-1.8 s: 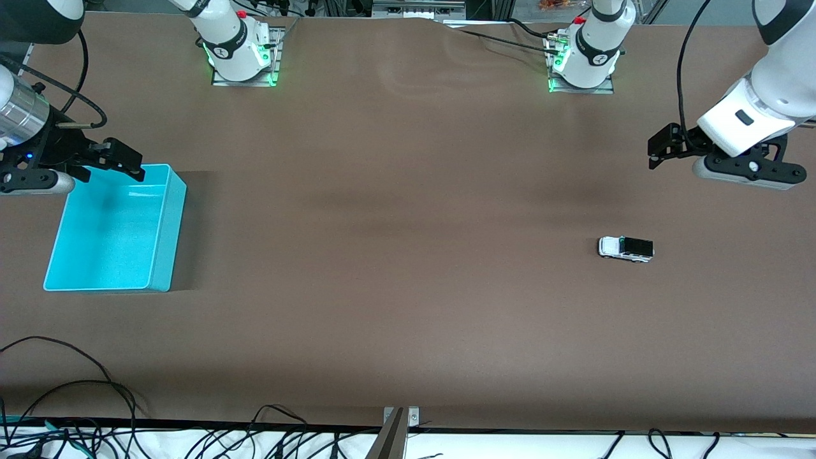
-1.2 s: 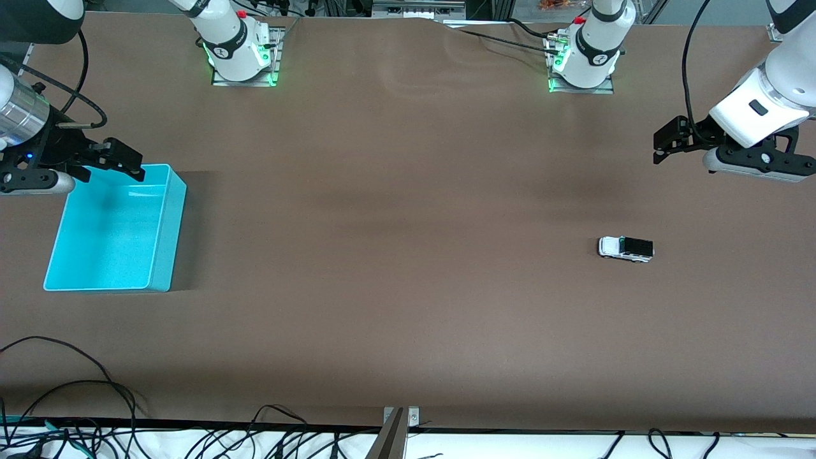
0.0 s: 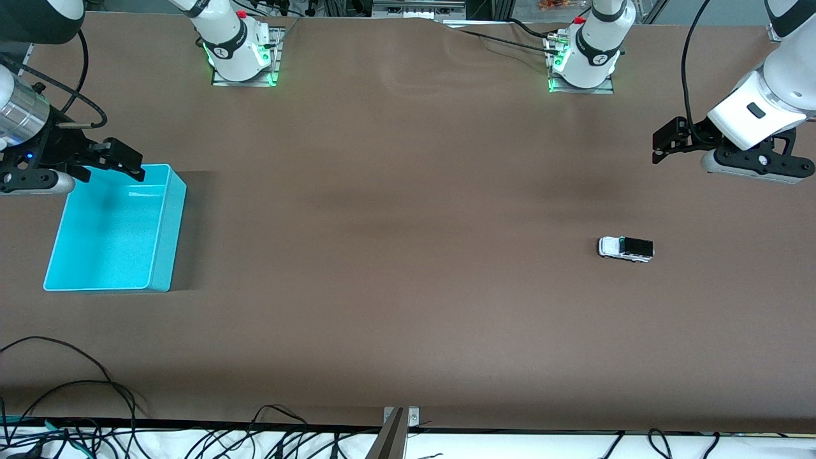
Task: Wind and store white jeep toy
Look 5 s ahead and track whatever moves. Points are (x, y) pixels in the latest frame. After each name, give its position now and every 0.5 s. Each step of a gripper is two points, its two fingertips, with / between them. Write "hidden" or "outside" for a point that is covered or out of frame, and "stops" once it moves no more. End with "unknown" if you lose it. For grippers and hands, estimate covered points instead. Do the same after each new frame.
robot's left gripper: (656, 158)/(707, 166) (656, 158)/(706, 166) (655, 158)/(705, 166) (647, 164)/(694, 178) (658, 184)/(688, 216) (652, 215)/(662, 253) (637, 227)/(639, 262) (632, 233)/(631, 266) (633, 232)/(632, 264) (629, 240)/(629, 257) (628, 240)/(630, 257)

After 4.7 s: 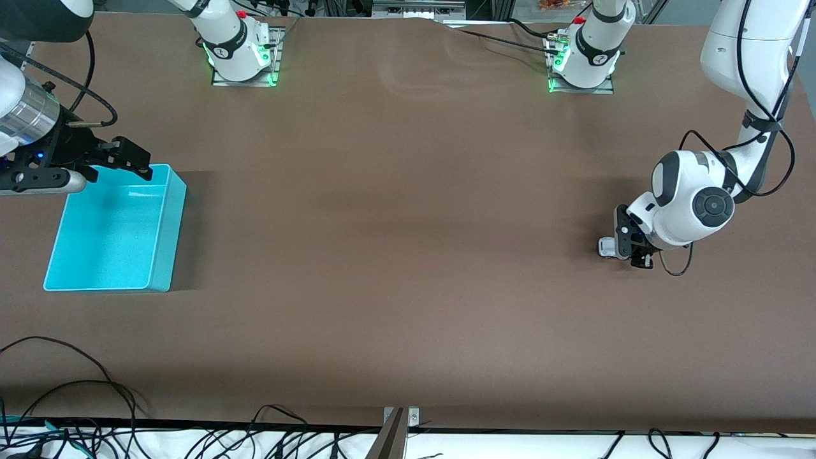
white jeep toy: (626, 249) (626, 249) (631, 250) (656, 248) (686, 245) (709, 241) (724, 238) (719, 235) (692, 235) (625, 235) (528, 237)
robot's left gripper: (628, 240)/(629, 257) (628, 240)/(630, 257) (630, 239)/(632, 257) (659, 237)/(663, 255) (693, 234)/(696, 252) (712, 232)/(715, 249) (731, 230)/(734, 247) (724, 217)/(727, 247) (738, 207)/(742, 240) (722, 207)/(734, 241) (687, 204)/(705, 234)

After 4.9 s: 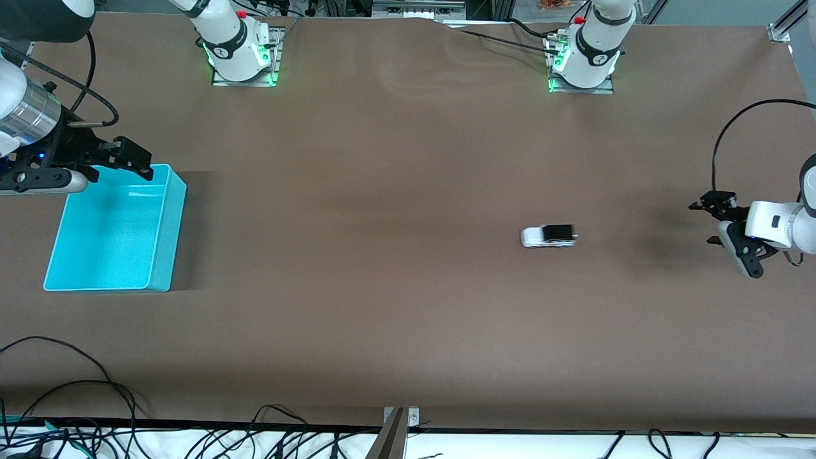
white jeep toy: (549, 236) (432, 240) (349, 243) (266, 246) (199, 249) stops
robot's left gripper: (694, 206)/(711, 237) (660, 179)/(685, 207) (633, 160)/(667, 186) (647, 182)/(690, 202) (680, 179)/(727, 194) (695, 151)/(744, 158) (710, 153)/(757, 158) (696, 153)/(746, 161) (704, 154)/(757, 161) (696, 154)/(749, 162) (692, 154)/(745, 163)
robot's right gripper: (99, 178)/(148, 176) (98, 178)/(148, 176) (101, 178)/(151, 175) (106, 167)/(156, 165) (117, 176)/(165, 163) (137, 211)/(170, 178) (158, 238)/(175, 201) (183, 252)/(190, 217) (194, 260)/(198, 227) (201, 266)/(204, 233) (200, 264)/(203, 235)

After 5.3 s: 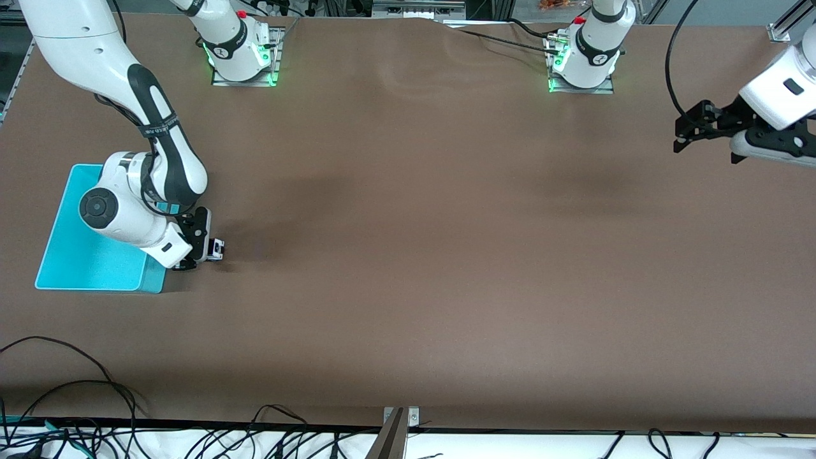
white jeep toy: (199, 249) (203, 252) (170, 243) (138, 233) (121, 221) (112, 210) (120, 207) (125, 209) stops
robot's right gripper: (200, 259)/(202, 240) (205, 262)/(206, 244) (187, 262)/(189, 243) (140, 243)/(142, 223) (115, 227)/(116, 207) (113, 219)/(115, 200) (123, 215)/(124, 198) (129, 218)/(130, 200) (127, 221)/(129, 198) (113, 228)/(114, 193) (87, 230)/(96, 190)

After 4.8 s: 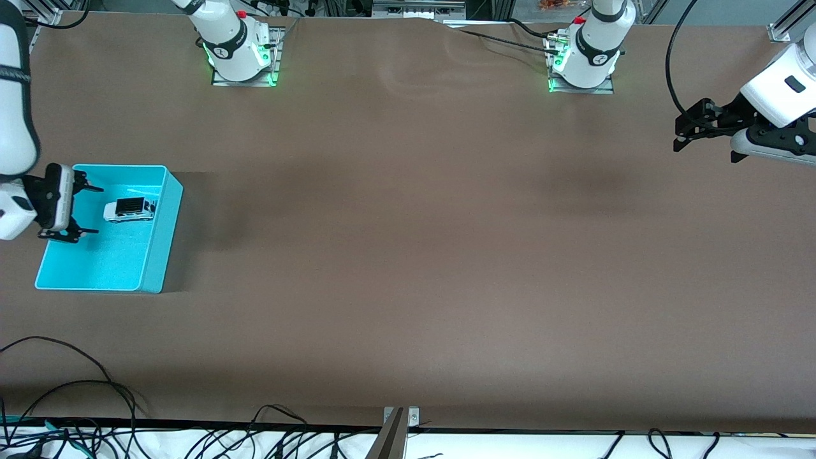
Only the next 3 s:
robot's right gripper: (96, 229)/(100, 192) (78, 230)/(99, 189) (86, 208)/(126, 182) (84, 198)/(131, 188) (82, 187)/(131, 187) (86, 179)/(134, 178) (77, 162)/(125, 162)

